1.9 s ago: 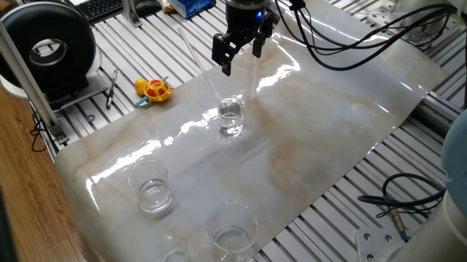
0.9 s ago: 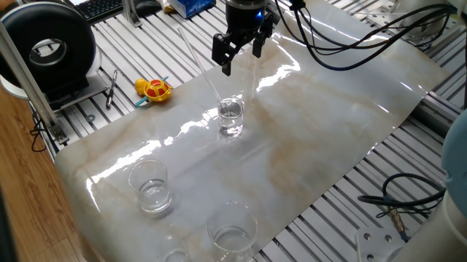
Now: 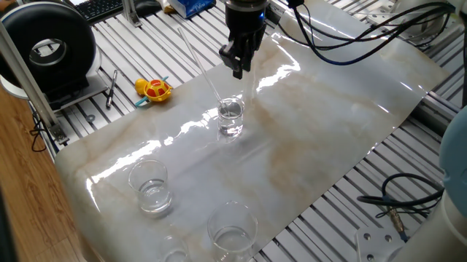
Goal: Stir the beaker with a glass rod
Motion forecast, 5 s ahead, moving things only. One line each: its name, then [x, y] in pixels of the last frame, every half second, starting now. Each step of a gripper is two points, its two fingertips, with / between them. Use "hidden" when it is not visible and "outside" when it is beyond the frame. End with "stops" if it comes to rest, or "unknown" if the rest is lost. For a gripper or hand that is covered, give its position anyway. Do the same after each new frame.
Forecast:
gripper: [239, 74]/[239, 74] [237, 75]/[237, 75] [238, 70]/[238, 70] [234, 68]/[234, 67] [237, 71]/[241, 67] [233, 70]/[241, 61] [226, 69]/[234, 58] [223, 68]/[232, 57] [212, 68]/[221, 57] [214, 63]/[224, 51] [208, 57]/[218, 46]

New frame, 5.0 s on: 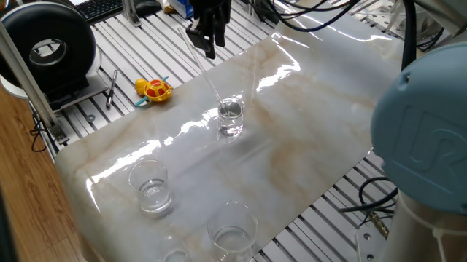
gripper: [208, 57]/[218, 46] [207, 55]/[217, 44] [195, 57]/[206, 46] [186, 58]/[200, 48] [188, 56]/[201, 45] [188, 56]/[200, 44] [182, 57]/[194, 44] [181, 58]/[192, 44] [186, 58]/[196, 44] [189, 59]/[200, 44] [182, 61]/[194, 46]

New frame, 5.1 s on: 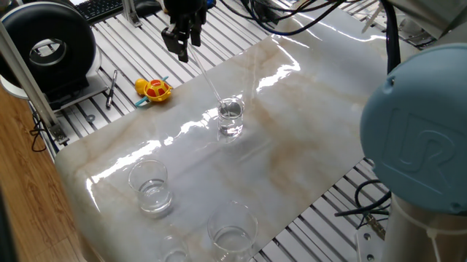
gripper: [182, 60]/[194, 46] [190, 55]/[201, 41] [191, 49]/[203, 35] [189, 47]/[202, 33] [179, 48]/[194, 35] [177, 49]/[192, 37] [176, 49]/[191, 36] [178, 47]/[193, 35] [187, 47]/[202, 35] [183, 48]/[198, 36] [175, 42]/[191, 31]

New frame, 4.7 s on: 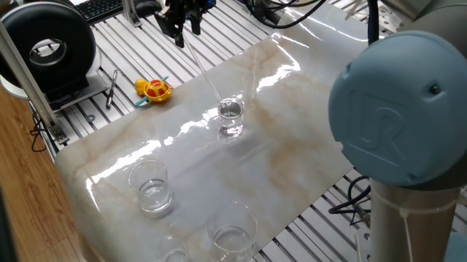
gripper: [179, 46]/[194, 35] [172, 40]/[188, 30] [171, 41]/[186, 31] [174, 46]/[188, 36] [174, 46]/[187, 37] [176, 45]/[189, 36] [176, 44]/[189, 35] [174, 44]/[187, 34] stops

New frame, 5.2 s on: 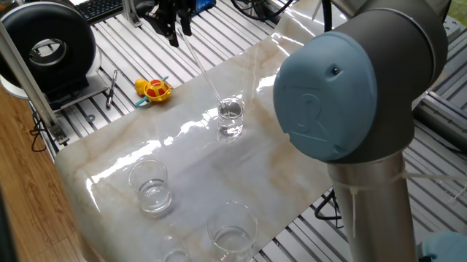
gripper: [173, 46]/[185, 36] [176, 48]/[188, 37] [175, 46]/[187, 35] [166, 43]/[179, 33] [163, 41]/[176, 30] [162, 40]/[175, 29] [167, 41]/[179, 31] [171, 45]/[183, 35] [174, 48]/[184, 39] stops

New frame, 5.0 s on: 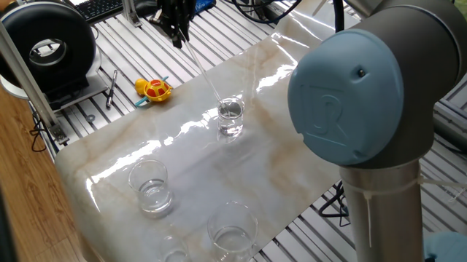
gripper: [176, 47]/[183, 41] [176, 47]/[183, 41] [176, 46]/[182, 41] [176, 46]/[182, 41] [177, 44]/[179, 42] [176, 43]/[176, 43] [176, 40]/[176, 40] [178, 37]/[178, 37] [181, 34]/[181, 34] stops

